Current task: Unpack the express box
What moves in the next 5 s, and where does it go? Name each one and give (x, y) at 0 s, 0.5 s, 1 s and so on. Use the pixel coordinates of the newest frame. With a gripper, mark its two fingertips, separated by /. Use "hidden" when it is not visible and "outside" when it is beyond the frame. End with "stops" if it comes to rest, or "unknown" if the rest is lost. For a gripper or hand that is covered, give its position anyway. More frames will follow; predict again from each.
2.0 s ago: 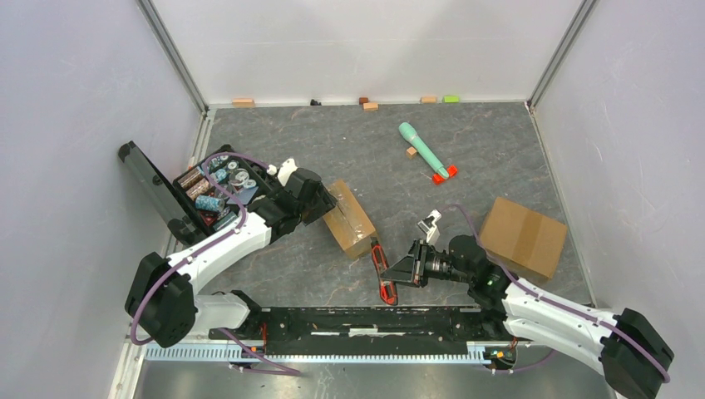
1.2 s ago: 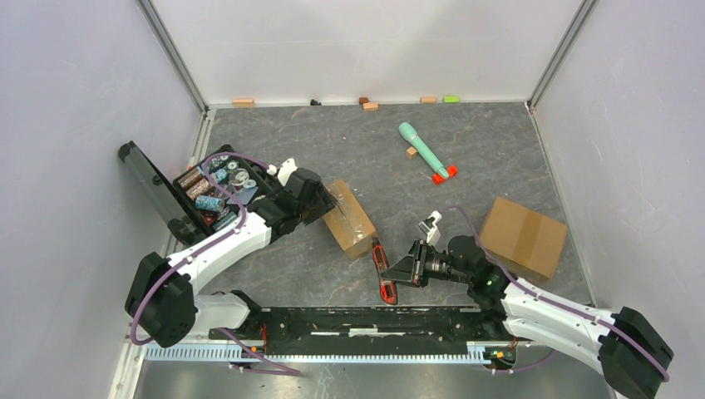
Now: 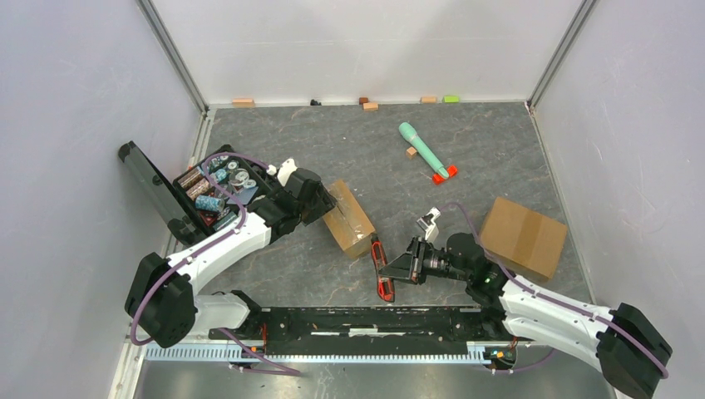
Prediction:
robot's left gripper: (321, 210)/(335, 201) (321, 211)/(335, 202) (319, 214)/(341, 203) (324, 223)/(352, 215) (335, 240)/(366, 236) (338, 240)/(369, 234) (339, 241)/(370, 233) (341, 241)/(370, 232) stops

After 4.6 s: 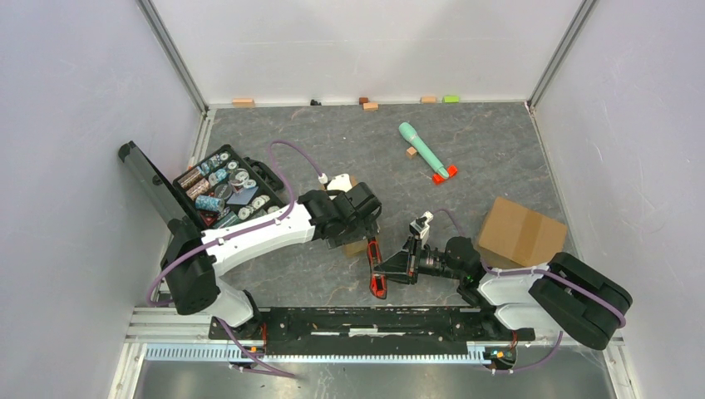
robot's left gripper: (346, 241)/(372, 233) (346, 241)/(372, 233) (347, 241)/(372, 234) (347, 241)/(371, 233) (344, 243)/(372, 234) (343, 246)/(369, 237) (337, 243)/(366, 234) (326, 233)/(355, 225) (319, 221)/(348, 212) (308, 192)/(335, 182) (311, 192)/(337, 182)
robot's right gripper: (373, 271)/(373, 273) (373, 270)/(373, 273) (373, 271)/(373, 273) (372, 271)/(373, 273) (371, 271)/(372, 274) (365, 273)/(365, 274) (371, 280)/(371, 281) (377, 285)/(379, 286) (374, 277)/(375, 278) stops

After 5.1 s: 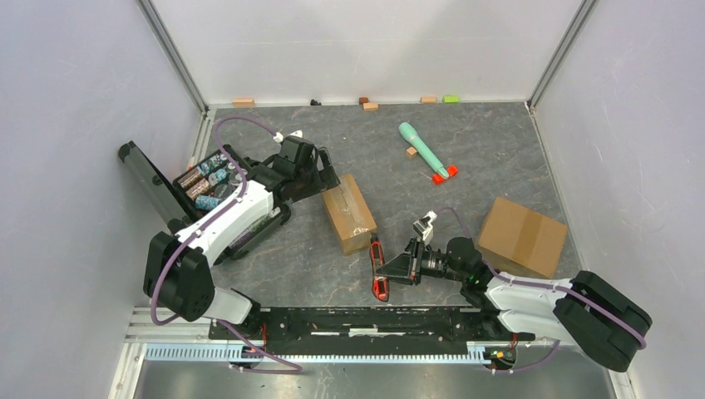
red and black utility knife: (378, 268) (378, 267) (377, 266) (374, 266) (370, 267) (369, 268) (370, 268) (370, 267) (371, 265) (371, 262) (380, 243)
robot's left gripper: (311, 192)/(337, 181) (311, 196)/(337, 185) (312, 199)/(338, 189) (323, 206)/(348, 196) (334, 228)/(361, 218) (338, 237)/(367, 229) (342, 247)/(371, 241) (343, 244)/(369, 238) (352, 241)/(365, 238) (337, 231)/(362, 223) (313, 202)/(336, 193)
robot's right gripper: (376, 272)/(376, 274) (375, 271)/(376, 273) (374, 270)/(375, 272) (372, 270)/(372, 271) (368, 272)/(369, 273) (367, 273)/(368, 275) (367, 274)/(368, 275) (367, 274)/(368, 275) (368, 275)/(368, 276) (368, 270)/(369, 271) (378, 252)/(380, 251)

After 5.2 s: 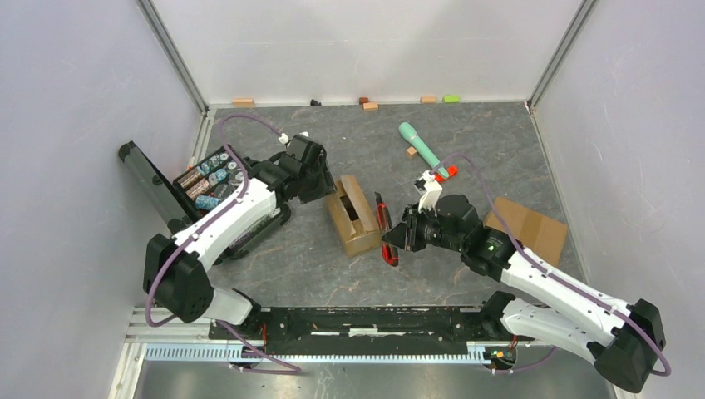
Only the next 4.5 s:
small taped cardboard box: (355, 215) (351, 208) (362, 215) (364, 225) (368, 227) (369, 226) (370, 227) (372, 226) (372, 222) (370, 218)
red and black utility knife: (387, 229) (415, 217) (435, 224) (445, 226) stops
robot's left gripper: (320, 194)/(334, 189) (332, 173)/(332, 173) (343, 184)/(343, 184) (343, 194)/(343, 194) (338, 199)/(338, 199) (335, 202)/(335, 202) (333, 211)/(333, 211) (338, 209)/(338, 209) (339, 210)/(339, 210) (313, 190)/(327, 174)
robot's right gripper: (384, 237)/(387, 236) (420, 219)/(424, 218) (424, 223)/(445, 218) (372, 212)/(398, 201) (378, 217)/(395, 208) (407, 217)/(410, 216) (409, 223)/(418, 219) (364, 221)/(385, 207) (348, 238)/(363, 226) (364, 212)/(364, 212)

